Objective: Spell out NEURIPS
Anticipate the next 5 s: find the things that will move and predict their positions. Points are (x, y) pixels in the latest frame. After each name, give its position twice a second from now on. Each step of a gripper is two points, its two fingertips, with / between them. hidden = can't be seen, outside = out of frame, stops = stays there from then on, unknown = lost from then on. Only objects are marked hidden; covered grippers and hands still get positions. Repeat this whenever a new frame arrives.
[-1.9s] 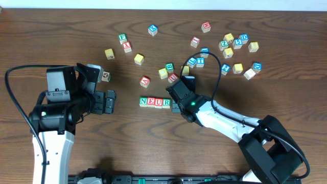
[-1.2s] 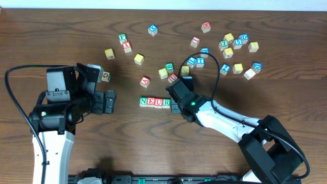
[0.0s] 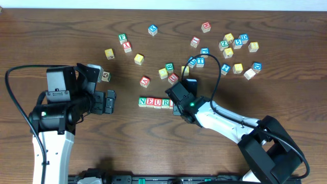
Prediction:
right gripper: (177, 101)/(176, 110) (179, 102)/(178, 111) (178, 92)/(177, 101) (177, 82)/(176, 91) (187, 69)/(186, 78) (203, 55)/(202, 65) (212, 49)/(209, 57) (209, 45)/(208, 54) (202, 44)/(206, 53) (202, 47)/(208, 55) (208, 52)/(214, 60)

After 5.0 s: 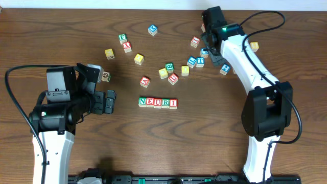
blue P block: (204, 53) (204, 53) (204, 53) (204, 53) (204, 53) (204, 53) (204, 53) (205, 56) (208, 62) (211, 70) (212, 74)
right gripper: (208, 53)/(214, 60) (206, 38)/(203, 44) (204, 36)/(199, 43) (201, 40)/(199, 48) (199, 43)/(198, 52) (197, 42)/(197, 50) (196, 42)/(196, 50) (197, 45)/(198, 54) (199, 50)/(200, 59) (199, 55)/(201, 64) (200, 58)/(201, 67)

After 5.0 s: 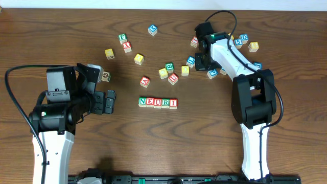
right gripper: (199, 59)/(200, 67) (211, 46)/(208, 54) (213, 55)/(220, 61) (209, 60)/(216, 66) (206, 64)/(214, 70) (207, 65)/(214, 71) (207, 66)/(214, 72) (207, 69)/(214, 75) (207, 70)/(214, 76) stops

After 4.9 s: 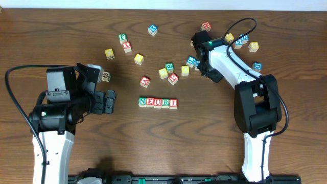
blue P block: hidden (212, 76) (212, 76) hidden hidden hidden hidden (201, 79) hidden hidden hidden
right gripper: (207, 72)/(215, 78) (208, 72)/(215, 78) (208, 72)/(215, 78) (207, 73)/(214, 79) (207, 70)/(214, 76) (207, 67)/(214, 73) (205, 67)/(213, 71) (196, 78)/(204, 79) (191, 89)/(194, 95) (186, 95)/(186, 104) (181, 98)/(181, 106)

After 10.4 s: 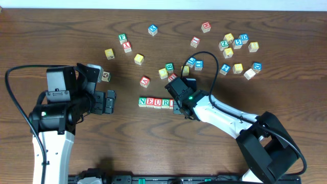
right gripper: (180, 100)/(180, 110) (181, 96)/(181, 106) (200, 94)/(199, 104) (216, 88)/(214, 97) (221, 77)/(219, 86) (231, 65)/(227, 74) (236, 56)/(233, 65) (233, 53)/(233, 63) (232, 59)/(234, 68) (232, 64)/(233, 74) (231, 67)/(232, 77)

